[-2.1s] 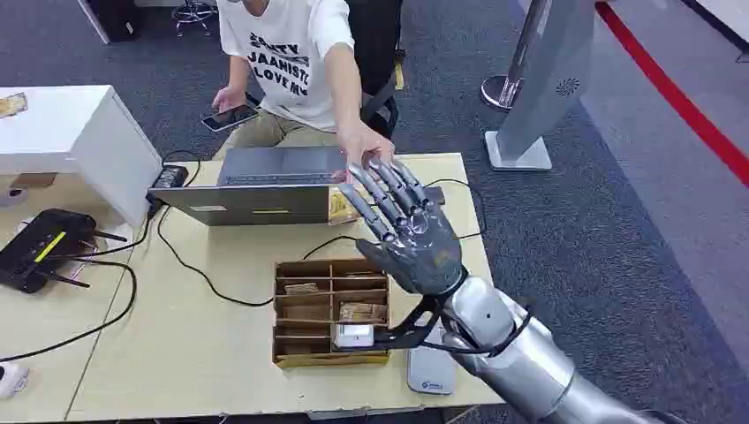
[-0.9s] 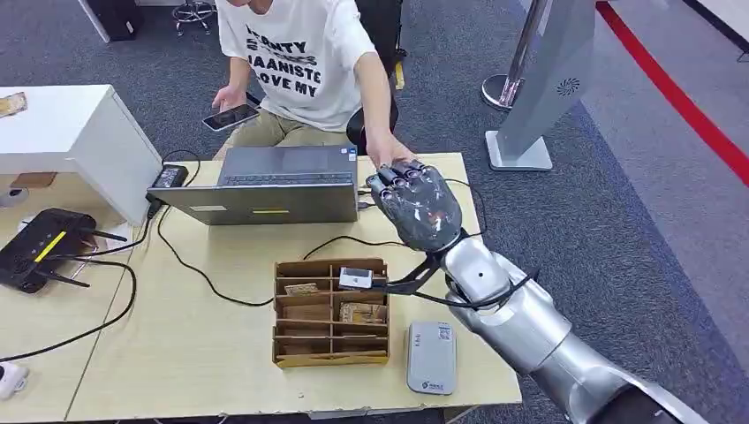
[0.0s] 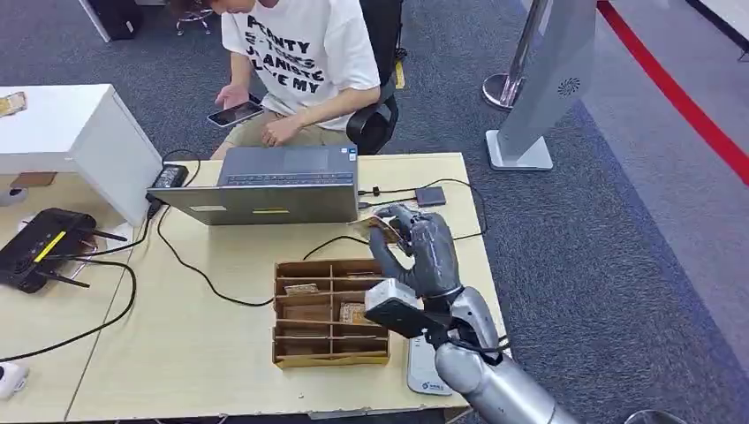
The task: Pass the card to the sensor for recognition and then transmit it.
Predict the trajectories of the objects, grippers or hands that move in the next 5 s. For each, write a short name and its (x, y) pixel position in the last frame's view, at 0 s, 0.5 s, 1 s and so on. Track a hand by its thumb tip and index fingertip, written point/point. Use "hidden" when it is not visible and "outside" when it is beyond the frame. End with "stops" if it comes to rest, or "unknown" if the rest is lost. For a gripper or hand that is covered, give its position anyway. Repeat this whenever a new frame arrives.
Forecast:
yellow printed card: (378, 230) (414, 276) (446, 322) (425, 348) (419, 352) (418, 351) (424, 348) (444, 341) (459, 343) (466, 350) (465, 355)
robot hand: (374, 231)/(378, 213) (424, 273)/(429, 258) (454, 317)/(465, 302) (431, 345)/(439, 330) (424, 348)/(433, 334) (423, 346)/(432, 333) (428, 343)/(437, 330) (450, 337)/(459, 323) (466, 338)/(477, 324) (472, 345)/(483, 332) (471, 350)/(481, 337)

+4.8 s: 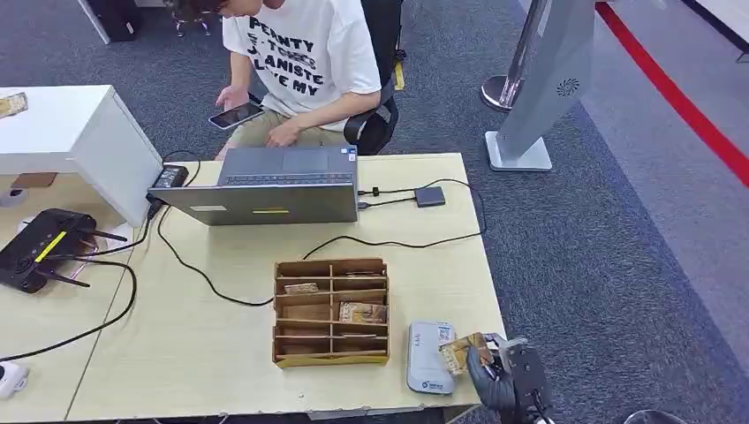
yellow printed card: (466, 354) (463, 356) (463, 355) (462, 354) (459, 352) (457, 351) (451, 352) (444, 354) stops
robot hand: (472, 349)/(482, 336) (469, 351)/(480, 338) (468, 350)/(479, 337) (467, 349)/(477, 335) (463, 346)/(474, 333) (461, 346)/(472, 333) (456, 346)/(467, 333) (450, 348)/(460, 334) stops

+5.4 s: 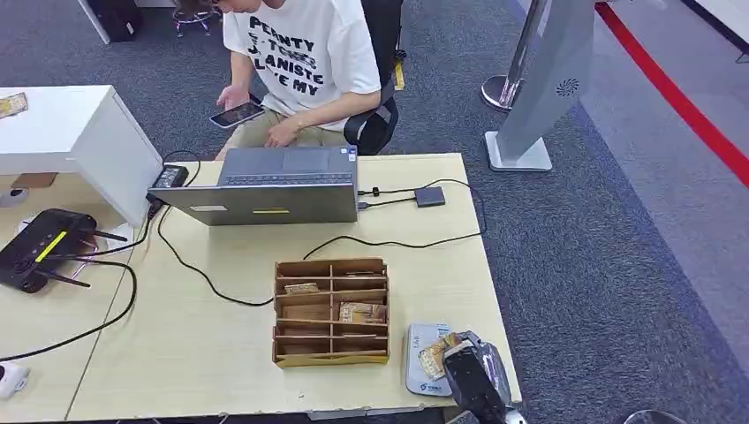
yellow printed card: (441, 357) (441, 357) (441, 357) (442, 356) (444, 355) (451, 343) (470, 327) (452, 282) (415, 223) (366, 153) (371, 139)
robot hand: (447, 353)/(456, 335) (447, 353)/(456, 335) (447, 353)/(456, 335) (447, 353)/(456, 335) (446, 354)/(456, 335) (451, 342)/(455, 327) (470, 322)/(477, 310) (448, 280)/(450, 269) (411, 224)/(408, 210) (364, 159)/(357, 139) (373, 145)/(365, 129)
human hand on the right: (269, 132)/(264, 145) (269, 132)/(264, 145) (269, 132)/(264, 145) (269, 132)/(264, 145) (269, 132)/(264, 145) (270, 132)/(266, 145) (269, 132)/(268, 145) (298, 120)/(296, 128) (332, 108)/(323, 133) (370, 96)/(350, 153) (371, 116)/(367, 137)

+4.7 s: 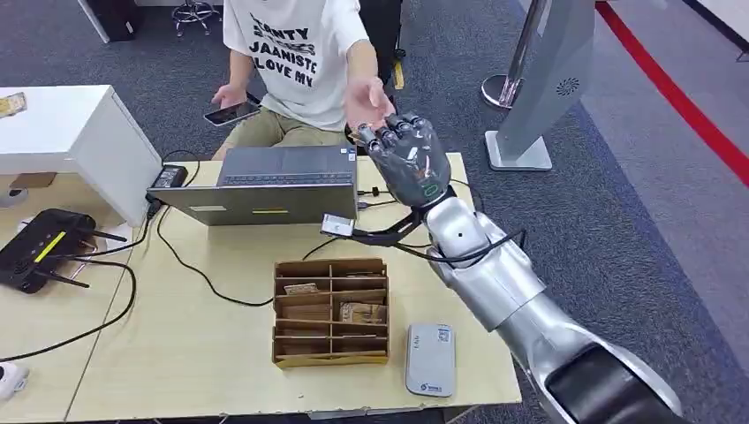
yellow printed card: (369, 141) (373, 138) (302, 98) (296, 132) (341, 153) (398, 171) stops
robot hand: (370, 148)/(360, 129) (374, 144)/(367, 129) (357, 214)/(332, 159) (337, 276)/(363, 209) (346, 294)/(368, 253) (362, 301)/(366, 295) (354, 303)/(359, 294) (346, 305)/(352, 292) (343, 304)/(348, 288) (346, 299)/(350, 279) (348, 294)/(351, 270)
human hand on the left: (213, 101)/(232, 116) (214, 101)/(232, 115) (239, 108)/(225, 115) (221, 103)/(233, 115) (217, 102)/(234, 115) (215, 102)/(233, 115) (215, 102)/(233, 115) stops
human hand on the right: (376, 103)/(355, 139) (369, 124)/(376, 136) (302, 93)/(300, 104) (287, 126)/(293, 135) (332, 145)/(341, 155) (392, 160)/(404, 171) (343, 149)/(349, 161) (293, 138)/(294, 150) (262, 130)/(260, 142) (260, 126)/(259, 138) (258, 122)/(258, 133)

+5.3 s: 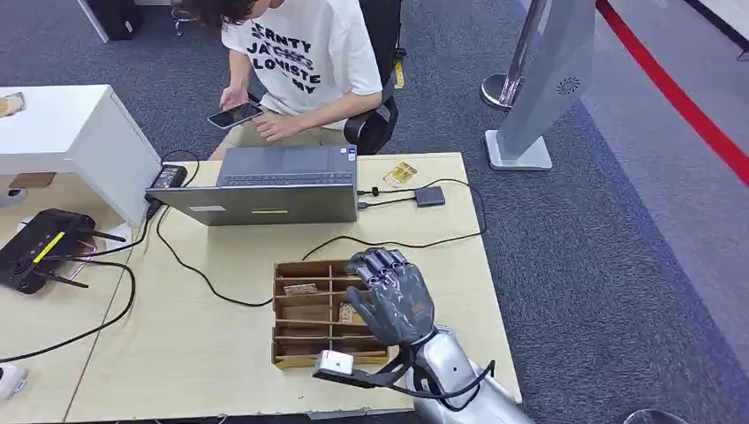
tan printed card: (364, 276) (364, 276) (364, 276) (364, 276) (364, 277) (364, 279) (365, 283) (367, 281) (367, 274) (366, 262) (369, 259)
robot hand: (350, 290)/(352, 265) (351, 289)/(353, 261) (353, 288)/(354, 259) (355, 291)/(356, 262) (358, 294)/(358, 268) (360, 295)/(359, 271) (362, 289)/(362, 275) (362, 286)/(361, 273) (361, 283)/(359, 268) stops
human hand on the right: (256, 119)/(258, 130) (263, 123)/(256, 139) stops

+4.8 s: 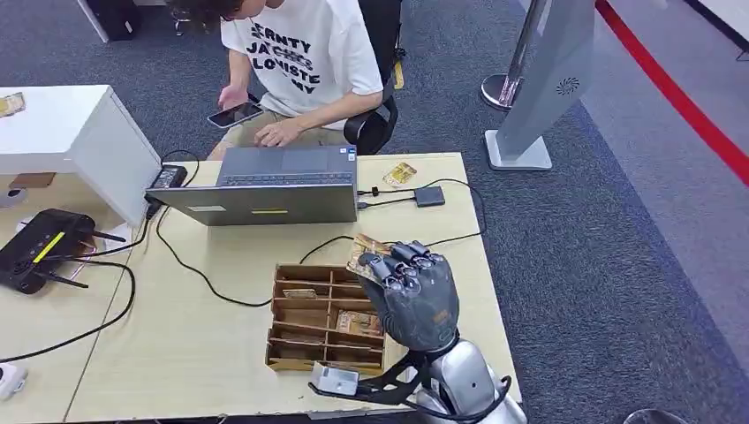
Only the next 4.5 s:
tan printed card: (370, 259) (369, 259) (364, 236) (358, 208) (356, 180) (370, 154) (383, 161) (383, 173) stops
robot hand: (362, 278)/(363, 258) (360, 278)/(361, 258) (357, 254)/(357, 233) (354, 225)/(352, 203) (351, 203)/(348, 174) (342, 208)/(342, 152) (322, 248)/(353, 169) (365, 261)/(363, 197) (430, 248)/(371, 205) (455, 242)/(377, 204)
human hand on the right: (261, 131)/(255, 144) (262, 131)/(257, 144) (289, 143)/(288, 155) (322, 159)/(327, 168) (351, 163)/(361, 173) (365, 125)/(374, 148) (379, 145)/(387, 156) (378, 166)/(390, 171) stops

